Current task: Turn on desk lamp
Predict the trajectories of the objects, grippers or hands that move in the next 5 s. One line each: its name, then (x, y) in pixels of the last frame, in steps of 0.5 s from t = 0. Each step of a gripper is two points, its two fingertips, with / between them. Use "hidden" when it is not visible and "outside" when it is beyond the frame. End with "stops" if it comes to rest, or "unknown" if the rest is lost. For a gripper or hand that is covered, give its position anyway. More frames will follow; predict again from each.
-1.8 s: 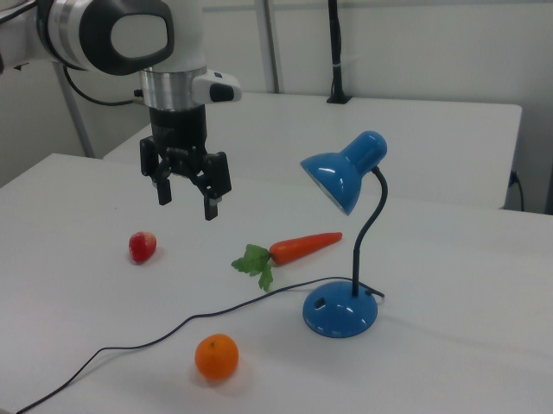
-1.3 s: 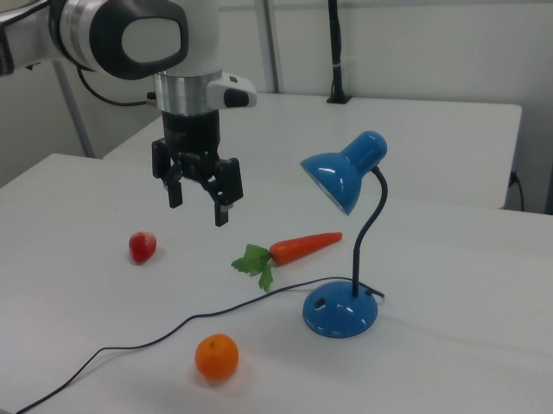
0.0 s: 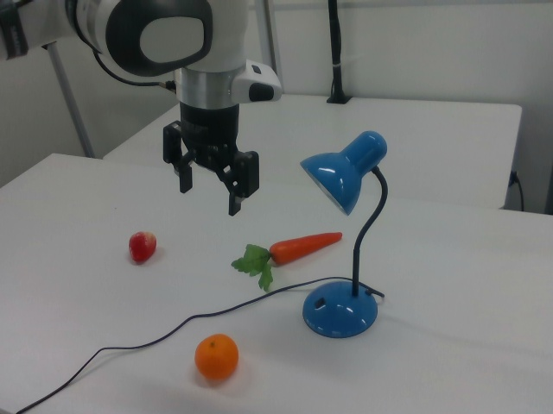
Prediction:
black robot gripper: (185, 191)/(233, 214) (205, 219)/(239, 233) (225, 247)/(245, 253) (245, 274)/(251, 272) (256, 275)/(264, 273) (267, 274)/(277, 272) (278, 273)/(290, 272) (286, 278)/(298, 276) (294, 284)/(306, 281) (302, 290)/(314, 286) (307, 295)/(318, 291)

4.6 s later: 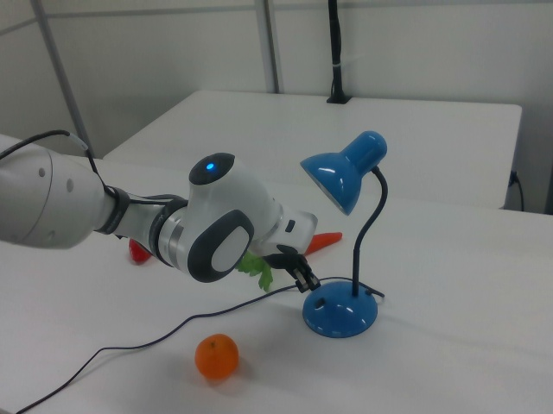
black robot gripper: (303, 291)/(315, 287) (308, 296)/(319, 291) (312, 301)/(323, 296) (317, 306)/(326, 300) (317, 307)/(327, 301) (317, 306)/(327, 300) (315, 301)/(326, 297) stops

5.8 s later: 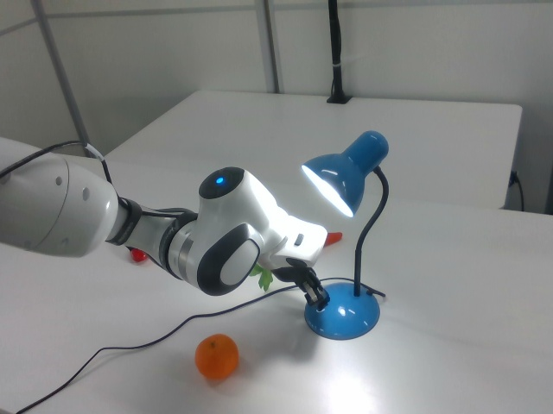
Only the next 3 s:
black robot gripper: (314, 304)/(325, 301) (314, 304)/(325, 301) (314, 303)/(325, 300) (295, 299)/(302, 296) (265, 280)/(278, 280) (227, 249)/(252, 257) (189, 219)/(226, 233)

